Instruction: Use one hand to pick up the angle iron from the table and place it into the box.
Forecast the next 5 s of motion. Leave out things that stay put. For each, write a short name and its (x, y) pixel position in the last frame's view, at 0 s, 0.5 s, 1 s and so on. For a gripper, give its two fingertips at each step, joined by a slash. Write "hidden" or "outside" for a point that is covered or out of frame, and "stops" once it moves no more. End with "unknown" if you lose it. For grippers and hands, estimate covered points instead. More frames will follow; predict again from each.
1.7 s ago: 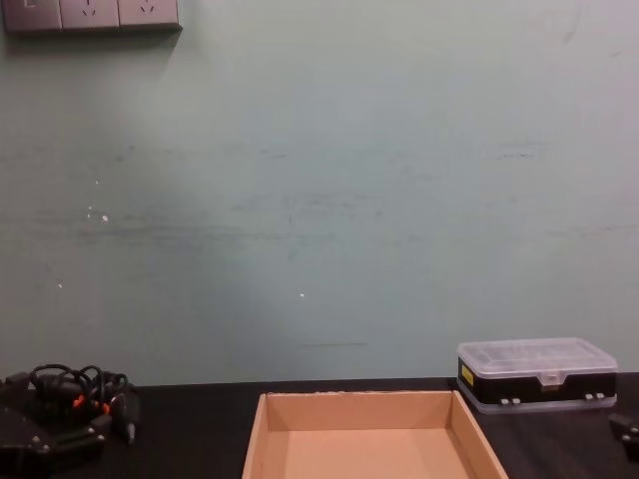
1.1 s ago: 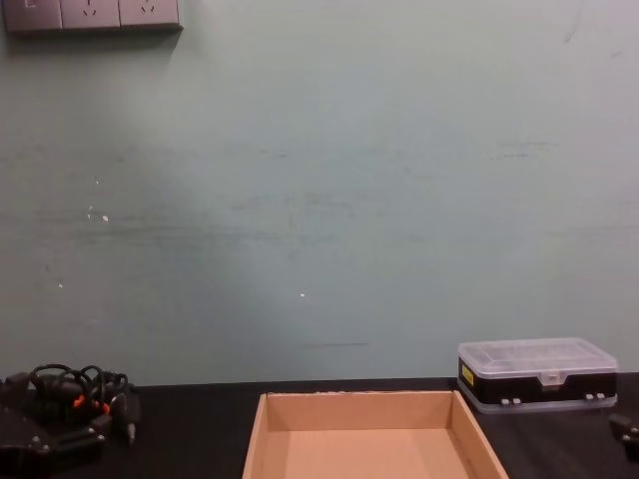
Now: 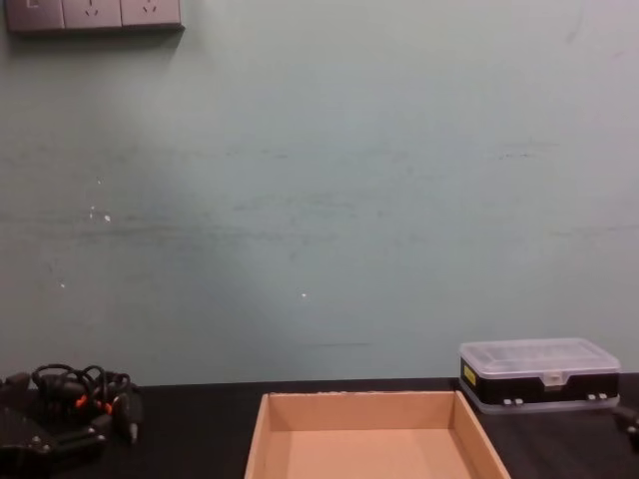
silver angle iron bracket: hidden hidden hidden hidden hidden hidden hidden (507, 471) (475, 447) (431, 420) (425, 439)
right black gripper: (617, 419)/(637, 379) outside outside outside outside outside outside (498, 463)/(523, 446) (464, 438)/(487, 423) (418, 408)/(438, 397) (409, 426)/(429, 415)

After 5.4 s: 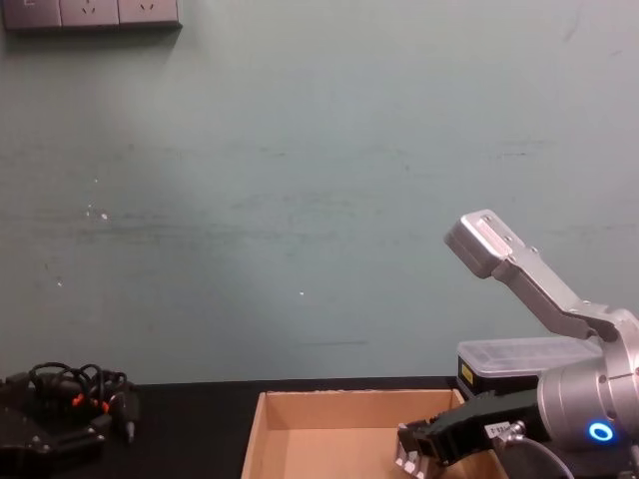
right black gripper: (402, 441)/(422, 430) (395, 432)/(429, 411) (388, 424)/(436, 392) (419, 436)/(474, 406) (476, 462)/(533, 442) outside outside outside outside outside outside

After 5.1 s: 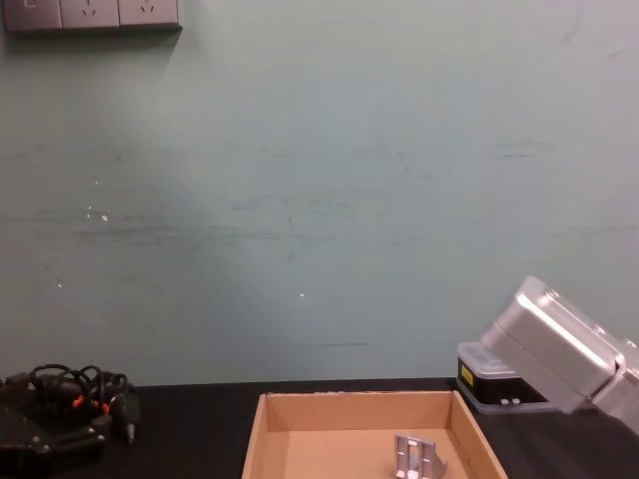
silver angle iron bracket: hidden hidden hidden hidden hidden (372, 454) (365, 465) (357, 473) stops
right black gripper: outside outside outside outside outside (342, 441)/(370, 416) (337, 451)/(368, 424) (329, 458)/(374, 418) (329, 453)/(379, 408) (333, 460)/(387, 416) (347, 477)/(403, 454)

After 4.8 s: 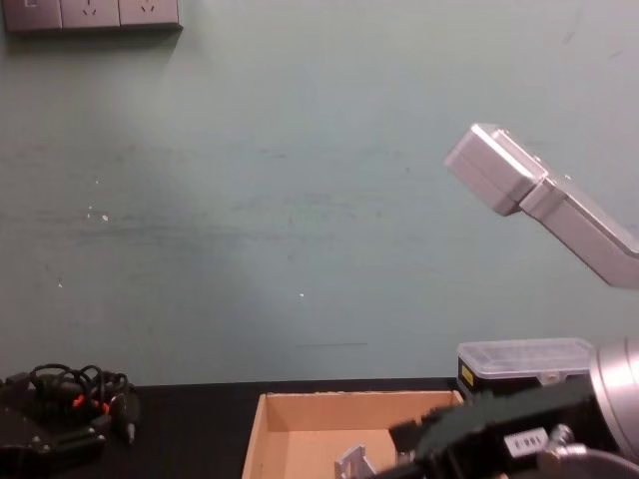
silver angle iron bracket: hidden hidden hidden hidden hidden hidden hidden hidden (336, 476) (344, 417) (370, 383)
right black gripper: (339, 477)/(395, 438) (357, 477)/(414, 477) outside outside outside outside outside outside (291, 473)/(326, 438) (301, 401)/(333, 375) (332, 367)/(361, 351)

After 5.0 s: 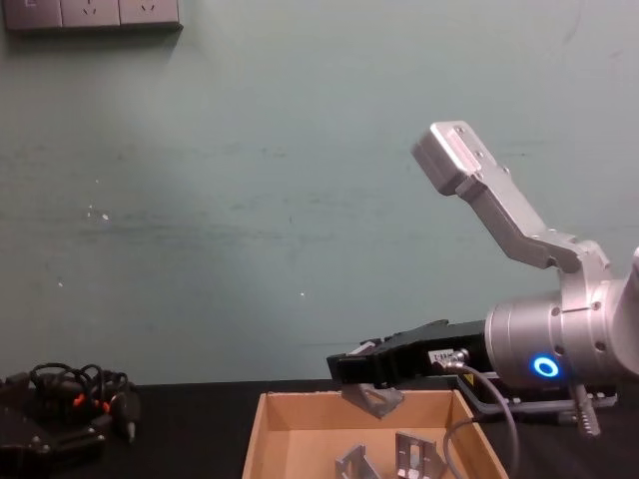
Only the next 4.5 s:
silver angle iron bracket: (370, 383) (369, 401) (363, 418) (360, 428) (359, 439) (358, 444) stops
right black gripper: (332, 367)/(361, 351) (333, 385)/(360, 372) (328, 402)/(353, 391) (326, 414)/(350, 402) (321, 420)/(355, 403) (315, 422)/(361, 400) (324, 410)/(380, 383) (344, 389)/(407, 356) (384, 417)/(454, 379) (431, 456)/(506, 413)

